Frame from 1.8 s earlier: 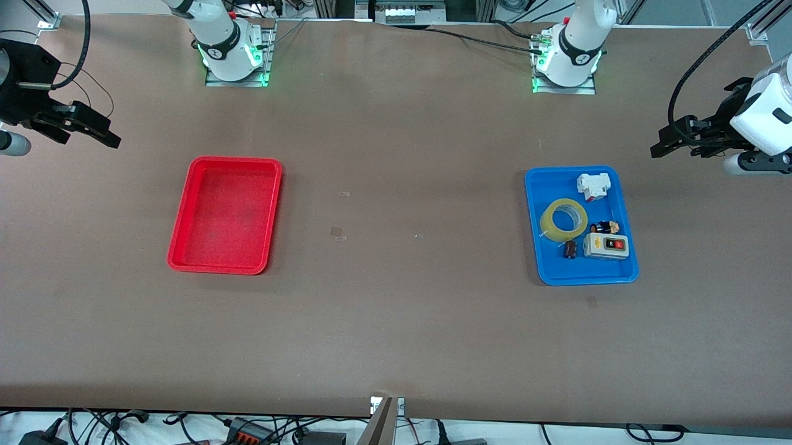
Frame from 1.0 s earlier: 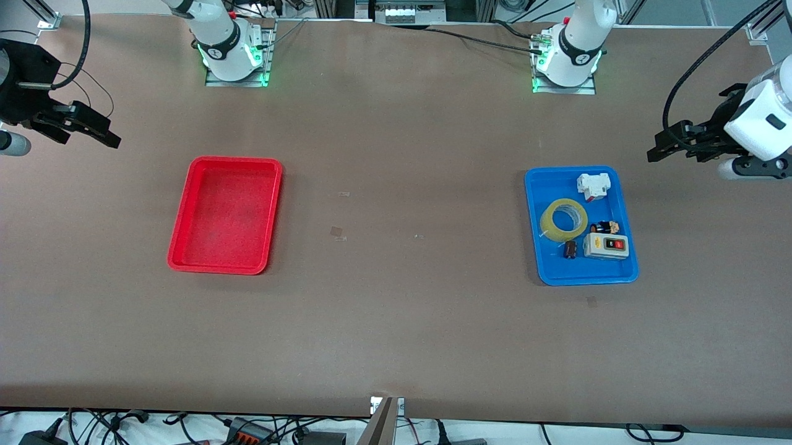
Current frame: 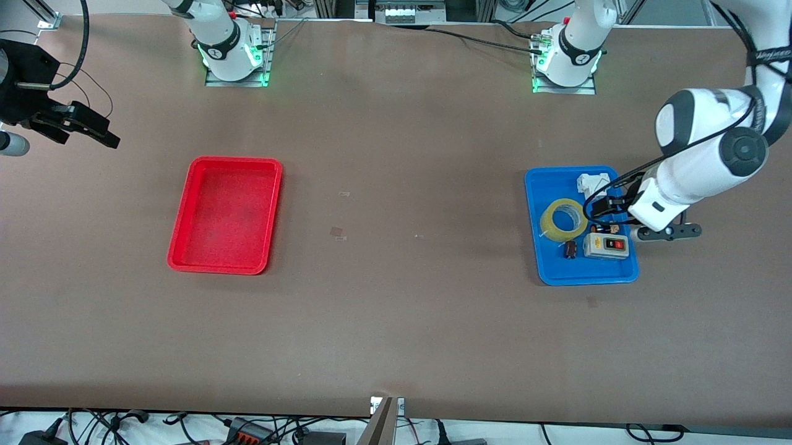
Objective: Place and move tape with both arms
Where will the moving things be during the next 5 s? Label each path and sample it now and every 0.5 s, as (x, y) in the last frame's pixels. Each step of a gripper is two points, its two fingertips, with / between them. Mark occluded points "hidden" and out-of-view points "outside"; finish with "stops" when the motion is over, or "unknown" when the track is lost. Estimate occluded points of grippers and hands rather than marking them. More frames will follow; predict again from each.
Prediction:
yellow tape roll: (563, 220) (563, 220) (563, 220) (564, 219) (563, 218) (535, 206) (507, 193) (429, 187) (396, 194) stops
robot's left gripper: (597, 214)/(633, 211) (576, 217)/(608, 214) (567, 217)/(599, 215) (565, 217)/(586, 216) (577, 217)/(586, 217) (584, 205)/(593, 206) (520, 193)/(530, 194) (428, 181)/(437, 182) (403, 189)/(413, 189) (395, 196)/(423, 194) (452, 214)/(487, 204)
robot's right gripper: (59, 134)/(109, 141) (60, 135)/(109, 141) (60, 135)/(110, 142) (60, 135)/(110, 142) (61, 135)/(110, 142) (61, 135)/(110, 142) (61, 135)/(111, 142) (63, 137)/(112, 143) (69, 140)/(118, 145) (115, 142)/(164, 147) (202, 154)/(248, 157)

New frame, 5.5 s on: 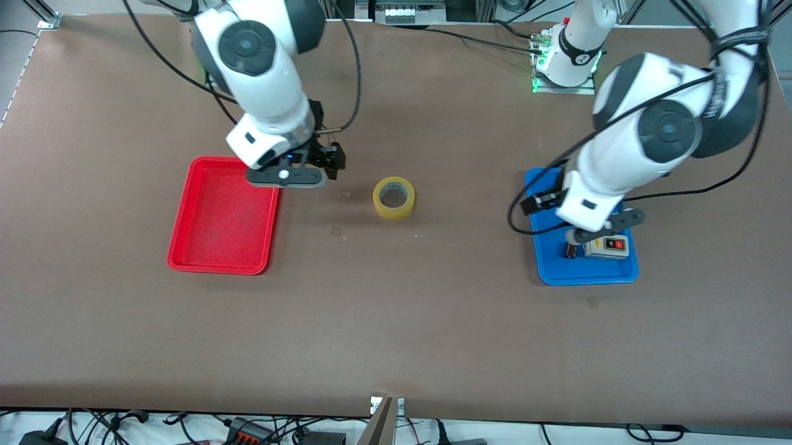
yellow tape roll: (394, 198) (394, 198) (394, 198) (394, 198) (394, 198) (394, 198) (393, 198) (357, 206) (282, 205) (232, 206) (228, 211)
robot's left gripper: (530, 209)/(569, 196) (630, 197)/(674, 189) (661, 175)/(707, 172) (654, 165)/(703, 164) (651, 160)/(699, 160) (653, 160)/(701, 159) (654, 158)/(702, 158) (658, 156)/(706, 155) (657, 156)/(705, 156) (656, 160)/(703, 159) (651, 164)/(698, 163)
robot's right gripper: (289, 173)/(331, 174) (348, 184)/(385, 184) (356, 190)/(388, 189) (360, 197)/(391, 196) (360, 199)/(391, 198) (365, 201)/(386, 200) (373, 201)/(382, 201) (331, 209)/(340, 209) (252, 209)/(262, 209) (202, 208)/(211, 208) (210, 215)/(218, 214)

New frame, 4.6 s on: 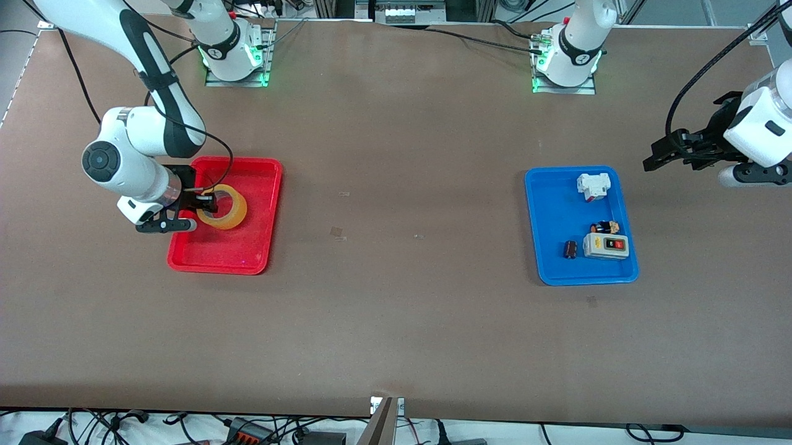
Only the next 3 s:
robot's right gripper: (200, 210)/(209, 210) (209, 215)/(219, 215) (181, 222)/(213, 220) (119, 194)/(159, 195) (65, 144)/(111, 149) (40, 120)/(90, 126) (45, 139)/(95, 146)

